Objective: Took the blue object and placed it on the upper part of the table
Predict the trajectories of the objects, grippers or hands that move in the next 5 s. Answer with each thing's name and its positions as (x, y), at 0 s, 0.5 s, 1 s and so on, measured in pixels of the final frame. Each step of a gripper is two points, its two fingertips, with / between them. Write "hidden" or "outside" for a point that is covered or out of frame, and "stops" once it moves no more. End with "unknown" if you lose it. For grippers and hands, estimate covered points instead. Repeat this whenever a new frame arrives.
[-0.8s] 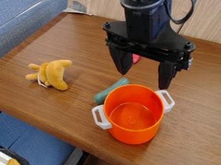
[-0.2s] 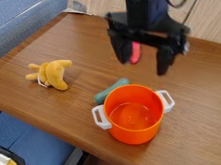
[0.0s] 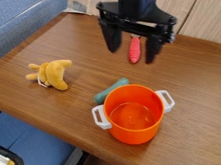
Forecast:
teal toy cucumber: (111, 91) (111, 91) (111, 91) (110, 90) (107, 89) (118, 64) (141, 54) (164, 51) (187, 49) stops
black robot gripper: (113, 52)/(149, 63) (94, 57)/(125, 66) (96, 73)/(125, 82) (99, 88)/(123, 94) (100, 89)/(117, 94) (111, 66)/(127, 71) (134, 57)/(149, 61) (157, 54)/(172, 58) (181, 52)/(195, 55) (177, 52)/(201, 57) (176, 46)/(204, 53)

